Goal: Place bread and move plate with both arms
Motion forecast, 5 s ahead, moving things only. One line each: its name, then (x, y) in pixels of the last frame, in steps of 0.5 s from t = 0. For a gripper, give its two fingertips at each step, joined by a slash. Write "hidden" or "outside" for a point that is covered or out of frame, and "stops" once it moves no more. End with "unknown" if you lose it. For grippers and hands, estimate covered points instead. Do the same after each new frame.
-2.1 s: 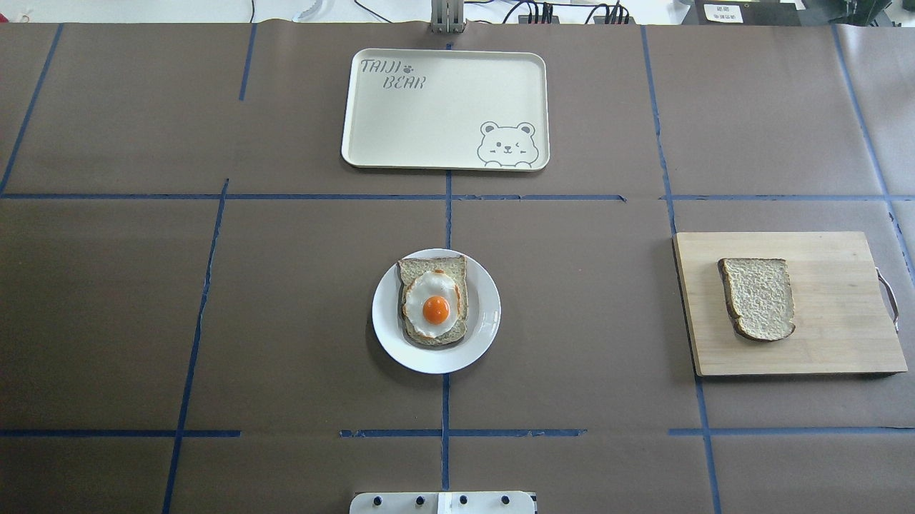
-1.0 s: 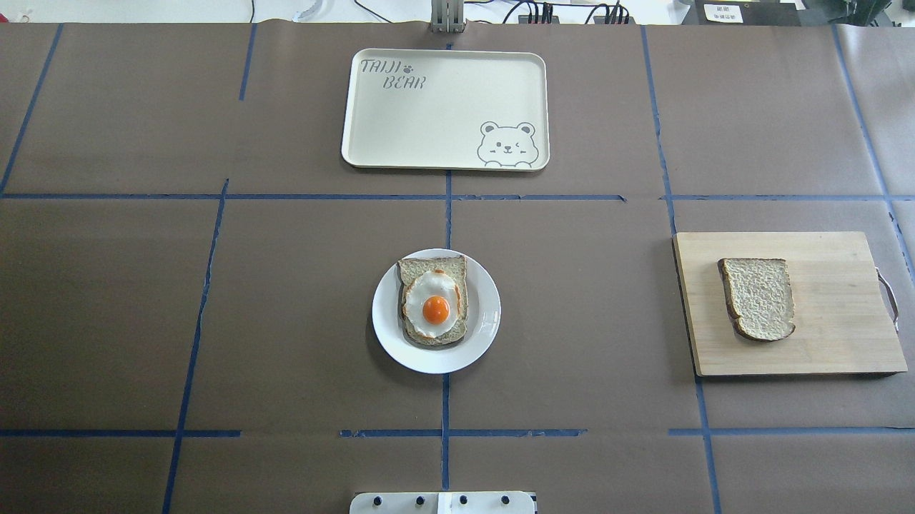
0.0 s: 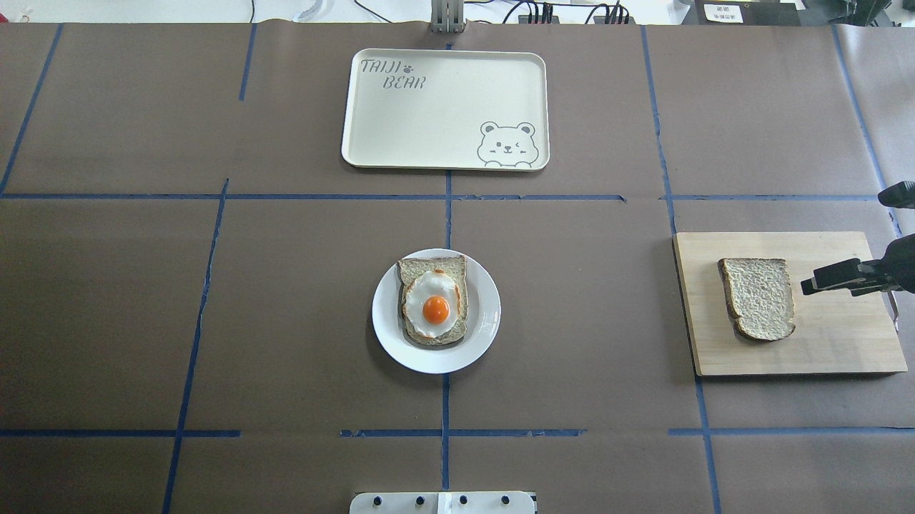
plain bread slice: (758, 298) (758, 298) (758, 298) (758, 298) (757, 298) (757, 299) (759, 300) (754, 298) (732, 287) (680, 273) (591, 278)
robot's right gripper: (807, 289)/(852, 290) (785, 295)/(829, 298) (768, 295)/(808, 300) (770, 298)/(805, 303) (775, 300)/(796, 303) (776, 301)/(793, 304) (784, 303)/(790, 303) (786, 301)/(788, 302) (775, 293)/(777, 294) (716, 259)/(718, 259) (570, 254)/(572, 255)

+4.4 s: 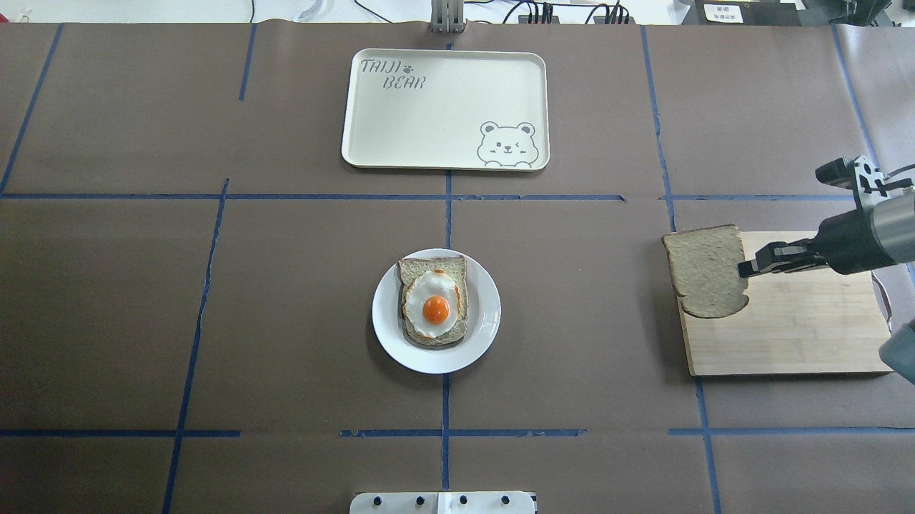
plain bread slice: (706, 271) (617, 276) (529, 281) (440, 287) (432, 294) stops
robot's left gripper: outside outside outside outside outside outside outside outside outside/(18, 212) (175, 242)/(222, 227) (288, 262)/(330, 237)
robot's right gripper: (742, 272)/(744, 272) (618, 251)/(620, 251) (491, 273)/(493, 273) (461, 286)/(463, 287) (461, 295)/(463, 295) (462, 297)/(464, 297) (461, 296)/(466, 296) (458, 285)/(488, 290) (532, 254)/(573, 265) (609, 224)/(650, 238) (690, 200)/(731, 209)

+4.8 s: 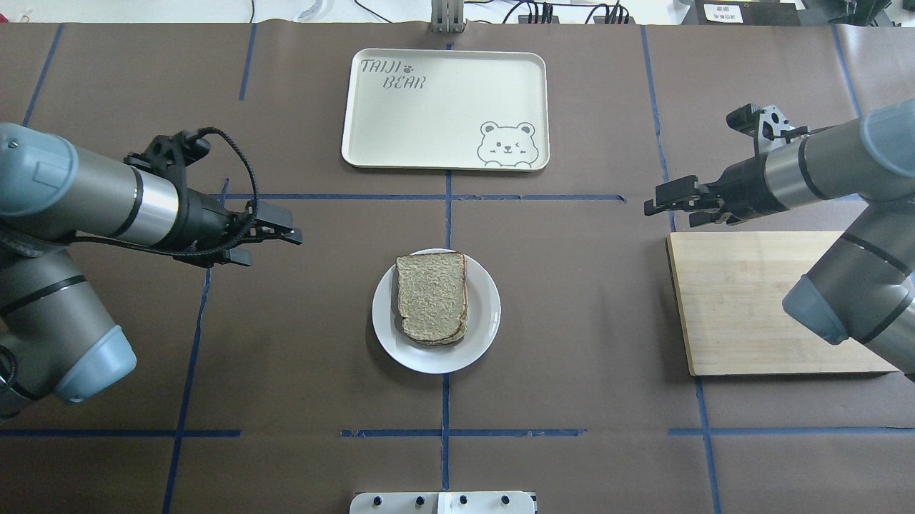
plain bread slice: (432, 297) (432, 297) (432, 297) (432, 297) (432, 297) (432, 297) (432, 297) (432, 297) (437, 283) (425, 206) (432, 142)
round white plate: (436, 311) (436, 311) (436, 311) (436, 311) (436, 311) (436, 311) (436, 311) (436, 311) (444, 301) (435, 226) (442, 160)
bread slice with fried egg: (433, 301) (433, 301) (433, 301) (433, 301) (433, 301) (433, 301) (433, 301) (433, 301) (439, 291) (428, 216) (435, 152)
robot's left gripper: (253, 257)/(300, 236) (311, 267)/(345, 239) (343, 278)/(371, 254) (355, 291)/(376, 272) (371, 302)/(384, 291) (381, 309)/(394, 299) (390, 316)/(399, 309) (393, 318)/(399, 314) (402, 311)/(403, 310) (395, 241)/(396, 240) (405, 165)/(406, 163)
robot's right gripper: (648, 210)/(689, 221) (734, 194)/(774, 202) (752, 200)/(790, 206) (748, 204)/(787, 210) (748, 205)/(786, 210) (750, 207)/(788, 212) (753, 210)/(791, 215) (753, 210)/(791, 216) (753, 211)/(791, 216) (758, 211)/(796, 217) (773, 219)/(812, 225)

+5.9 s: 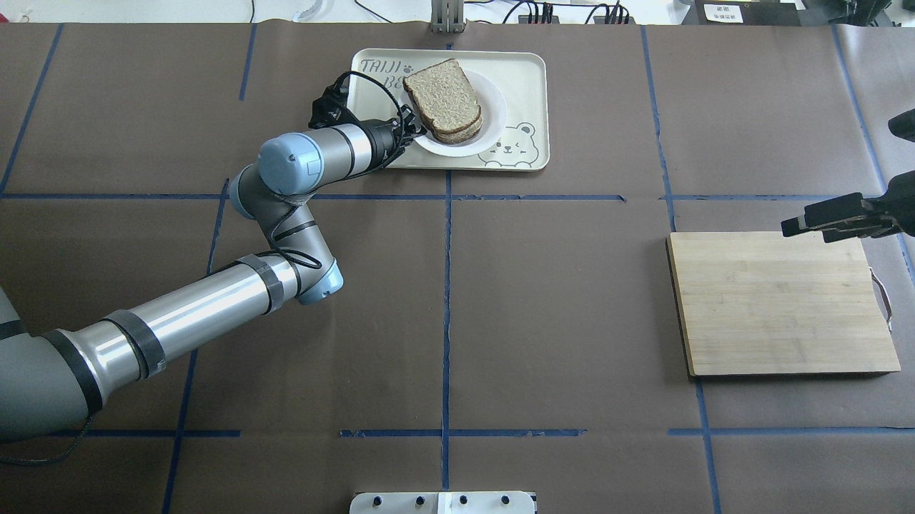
robot's left gripper: (421, 133)/(422, 131) (423, 133)/(425, 130) (412, 131)/(421, 117) (392, 125)/(402, 110) (337, 118)/(356, 96) (237, 105)/(270, 97) (62, 103)/(108, 116) outside outside outside outside
robot's right gripper: (783, 230)/(822, 235) (783, 231)/(822, 236) (783, 231)/(822, 237) (783, 232)/(822, 237) (787, 224)/(828, 230) (817, 210)/(864, 215) (914, 235)/outside outside outside outside outside

